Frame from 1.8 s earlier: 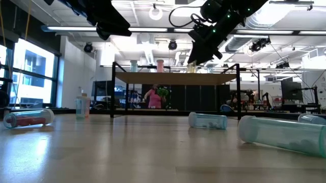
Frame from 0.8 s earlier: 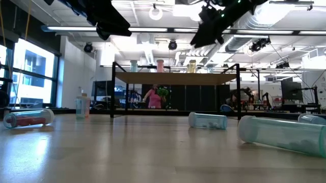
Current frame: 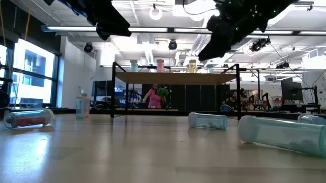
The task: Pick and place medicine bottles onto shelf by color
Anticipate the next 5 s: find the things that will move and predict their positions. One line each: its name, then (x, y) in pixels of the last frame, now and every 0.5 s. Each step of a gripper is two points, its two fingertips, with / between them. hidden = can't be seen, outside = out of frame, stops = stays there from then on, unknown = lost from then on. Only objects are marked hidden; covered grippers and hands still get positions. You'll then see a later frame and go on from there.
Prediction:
robot's left gripper: (131, 34)/(129, 28) (131, 34)/(129, 28) (131, 34)/(129, 28) (131, 34)/(129, 28) (131, 34)/(129, 28) (126, 43)/(125, 38) (108, 59)/(108, 54) (76, 64)/(78, 56) (42, 85)/(45, 78) (27, 104)/(33, 101) (16, 124)/(22, 124)
robot's right gripper: (198, 57)/(198, 60) (191, 66)/(192, 68) (191, 65)/(192, 67) (190, 70)/(191, 71) (189, 69)/(191, 70) (188, 68)/(190, 70) (189, 50)/(190, 53) (192, 39)/(194, 43) (194, 42)/(195, 45) stops

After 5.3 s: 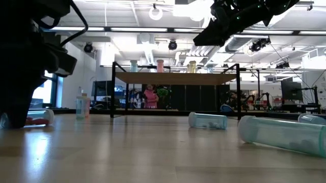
blue bottle with red pills: (28, 119) (84, 103) (157, 57) (178, 36) (181, 30) (182, 27) (184, 24) (184, 25) (192, 27) (209, 23) (213, 36)
robot's left gripper: (15, 130)/(18, 131) (78, 111)/(80, 111) (162, 66)/(164, 62) (180, 44)/(181, 41) (183, 38)/(185, 35) (184, 35)/(186, 32) (184, 35)/(186, 32) (183, 36)/(186, 32) (181, 38)/(187, 31) (165, 27)/(169, 19) (146, 12)/(147, 2)
robot's right gripper: (193, 41)/(194, 45) (195, 35)/(195, 39) (203, 26)/(198, 33) (193, 7)/(187, 18) (187, 11)/(181, 22) (185, 11)/(181, 20) (184, 13)/(182, 19) (184, 15)/(182, 20) (190, 15)/(189, 19) (208, 12)/(209, 15) (213, 46)/(215, 48)

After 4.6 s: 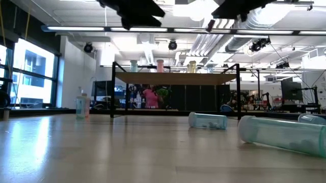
blue bottle with red pills: (212, 22) (213, 40) (215, 57) (215, 65) (215, 66) stops
robot's left gripper: (161, 24)/(164, 16) (145, 11)/(146, 1) (144, 12)/(144, 3) (143, 13)/(145, 4) (143, 13)/(144, 5) (143, 14)/(144, 5) (143, 14)/(144, 5) (143, 14)/(144, 5) (139, 21)/(141, 14) (124, 40)/(125, 35) (90, 74)/(93, 74)
robot's right gripper: (211, 16)/(213, 18) (211, 51)/(213, 53) (210, 63)/(212, 64) (212, 64)/(215, 65) (210, 65)/(213, 66) (211, 64)/(214, 66) (211, 66)/(215, 67) (209, 63)/(213, 65) (209, 53)/(213, 55) (212, 36)/(215, 40) (211, 26)/(213, 31)

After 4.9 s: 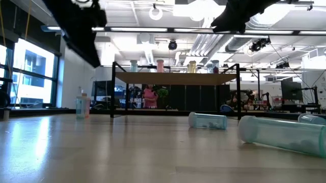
green bottle with white cap: (80, 108) (80, 108) (80, 108) (80, 108) (80, 108) (80, 108) (80, 108) (80, 108) (81, 108) (91, 100) (109, 81)
robot's left gripper: (96, 67)/(99, 67) (70, 91)/(73, 91) (57, 102)/(64, 105) (64, 110)/(72, 110) (68, 106)/(76, 108) (73, 107)/(81, 109) (77, 108)/(86, 109) (77, 110)/(84, 111) (78, 112)/(82, 112) (87, 112)/(89, 112) (110, 89)/(111, 88)
robot's right gripper: (211, 26)/(213, 32) (211, 27)/(213, 32) (211, 27)/(213, 32) (211, 27)/(213, 32) (211, 27)/(213, 32) (211, 27)/(213, 32) (211, 27)/(213, 32) (211, 27)/(213, 32) (211, 27)/(213, 32) (210, 25)/(212, 30) (196, 25)/(196, 32)

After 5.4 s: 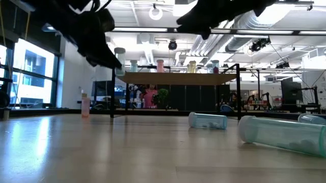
green bottle with white cap: (120, 62) (119, 55) (116, 59) (117, 57) (120, 55) (122, 52) (127, 46) (132, 40) (137, 33) (138, 20) (133, 38)
robot's left gripper: (121, 69)/(120, 67) (120, 63)/(119, 61) (116, 67)/(114, 66) (119, 65)/(118, 63) (124, 60)/(124, 58) (124, 60)/(123, 58) (124, 60)/(124, 58) (124, 60)/(124, 57) (119, 50)/(119, 46) (112, 34)/(113, 29) (109, 35)/(111, 32)
robot's right gripper: (177, 24)/(176, 31) (149, 12)/(149, 23) (120, 32)/(122, 40) (115, 36)/(118, 44) (116, 38)/(119, 46) (117, 40)/(119, 45) (117, 41)/(119, 45) (118, 43)/(120, 47) (132, 26)/(133, 30) (137, 7)/(138, 10) (130, 35)/(132, 39)

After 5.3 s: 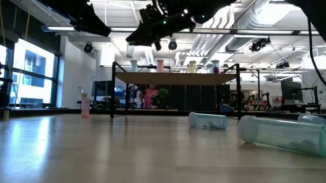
green bottle with white cap: (130, 49) (130, 55) (130, 61) (131, 65) stops
robot's right gripper: (127, 41)/(130, 44) (128, 49)/(130, 51) (126, 46)/(129, 48) (127, 56)/(130, 59) (128, 58)/(131, 60) stops

